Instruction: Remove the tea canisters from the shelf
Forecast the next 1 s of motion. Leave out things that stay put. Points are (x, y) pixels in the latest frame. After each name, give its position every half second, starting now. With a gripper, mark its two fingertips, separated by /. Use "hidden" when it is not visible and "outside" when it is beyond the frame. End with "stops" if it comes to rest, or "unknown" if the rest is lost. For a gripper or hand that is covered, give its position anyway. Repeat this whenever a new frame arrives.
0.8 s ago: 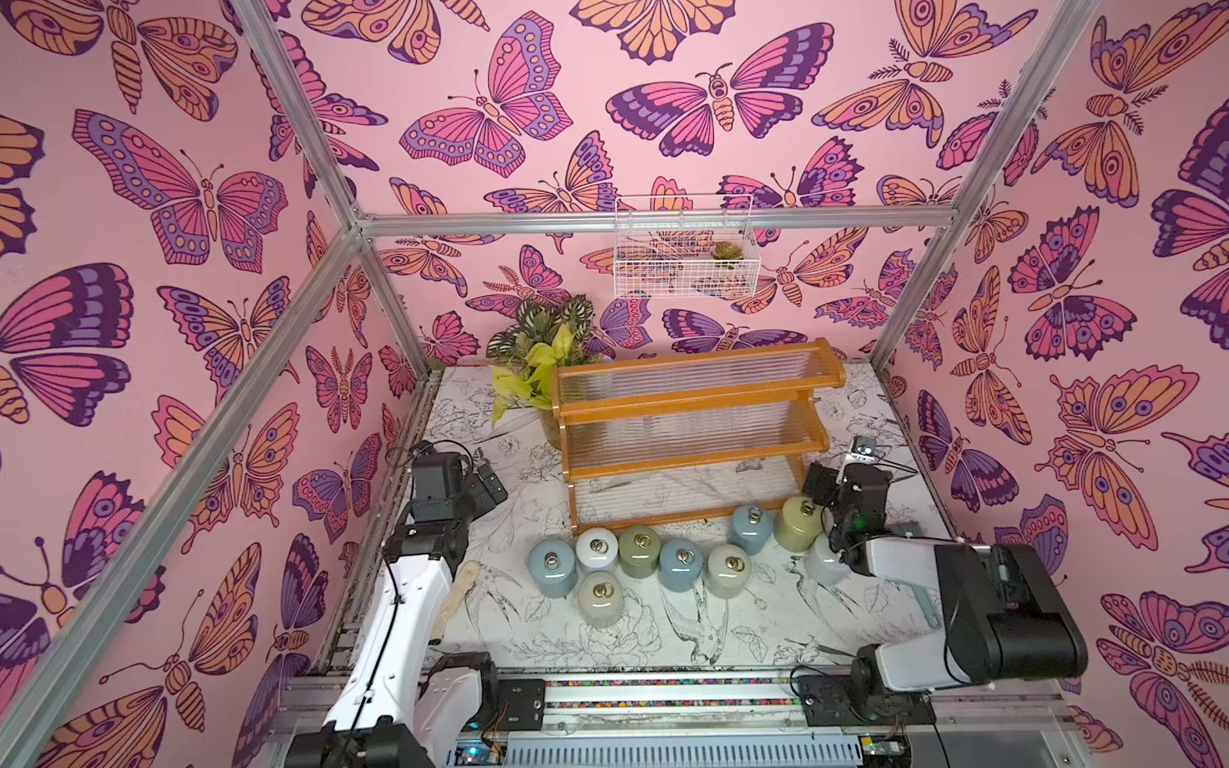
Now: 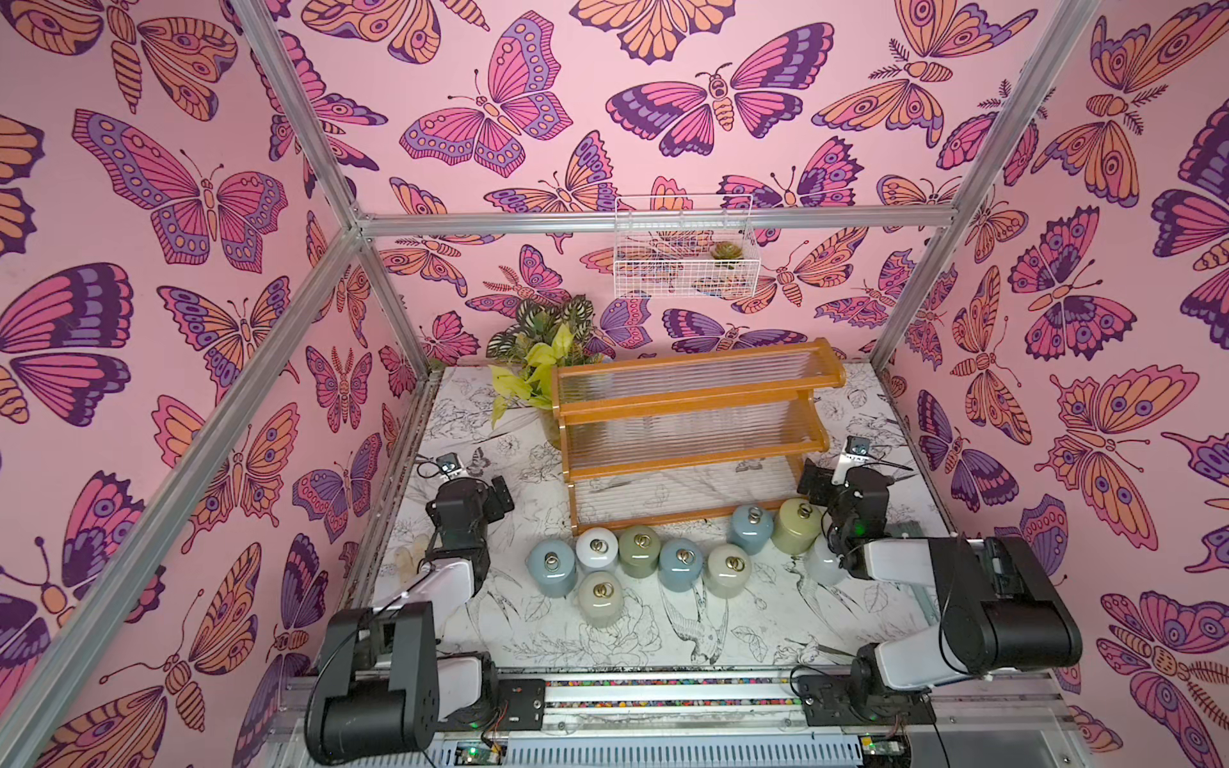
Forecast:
robot's left gripper: (449, 496)/(496, 479) (479, 481)/(527, 477) (471, 480)/(520, 474)

